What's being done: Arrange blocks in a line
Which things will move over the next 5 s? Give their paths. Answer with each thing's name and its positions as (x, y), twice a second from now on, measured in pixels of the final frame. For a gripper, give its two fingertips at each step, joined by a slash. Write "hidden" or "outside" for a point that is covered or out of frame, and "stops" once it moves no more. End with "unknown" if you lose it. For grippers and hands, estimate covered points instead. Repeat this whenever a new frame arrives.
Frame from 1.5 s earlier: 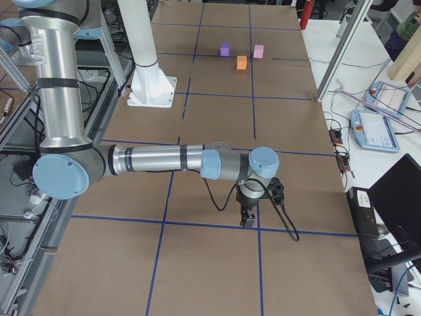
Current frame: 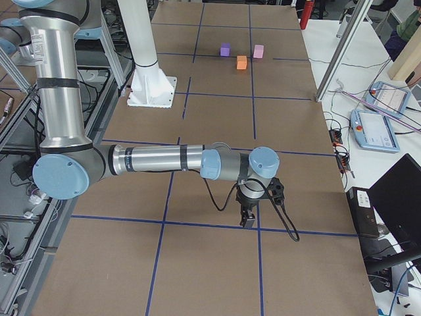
robot's left gripper: outside outside/(236, 3) (243, 13)/(242, 19) (239, 36)/(238, 42) (237, 47)/(236, 54) (239, 50)/(240, 57) (239, 54)/(240, 61) (238, 57)/(240, 64) (237, 59)/(238, 67) stops

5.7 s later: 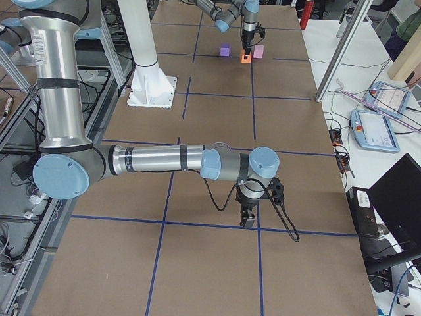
orange block: (246, 57) (247, 44) (247, 38) (245, 44) (244, 47) stops
robot's left gripper: (241, 57)/(243, 61) (246, 38)/(246, 43) (242, 37)/(242, 42) (241, 43)/(241, 48) (240, 48)/(239, 52) (240, 49)/(239, 53) (239, 50)/(238, 54) (239, 50)/(239, 54) (239, 49)/(239, 55) (239, 47)/(239, 53) (241, 39)/(241, 46)

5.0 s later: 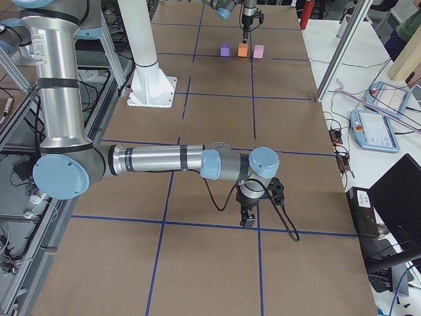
robot's left gripper: (241, 39)/(241, 46) (244, 25)/(245, 31) (245, 3)/(244, 9) outside/(238, 2) outside outside outside stops

